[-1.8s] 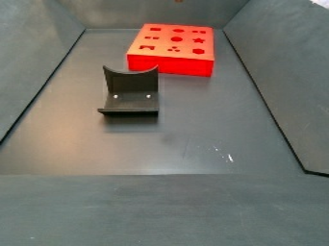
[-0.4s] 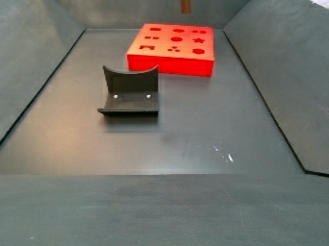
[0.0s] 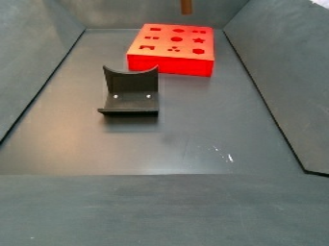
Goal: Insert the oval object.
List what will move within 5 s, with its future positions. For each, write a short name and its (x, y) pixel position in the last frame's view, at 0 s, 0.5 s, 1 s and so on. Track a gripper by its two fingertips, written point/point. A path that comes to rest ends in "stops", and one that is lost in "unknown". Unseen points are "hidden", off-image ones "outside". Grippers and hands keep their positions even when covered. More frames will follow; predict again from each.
brown oval peg: (187, 7) (187, 7) (185, 10) (183, 7) (181, 4) (178, 3) (176, 3) (174, 6) (175, 10) stops

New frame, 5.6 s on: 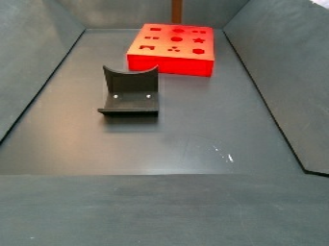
brown oval peg: (177, 12) (178, 12) (179, 13) (179, 14) (177, 7) (177, 6) (180, 9) (182, 9) stops

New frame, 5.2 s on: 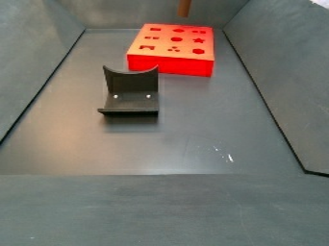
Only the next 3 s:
brown oval peg: (184, 8) (182, 11) (181, 14) (182, 16) (184, 17) (181, 19) (177, 21)
robot gripper: outside outside outside outside outside (183, 3)/(182, 1) (178, 10)/(178, 7)

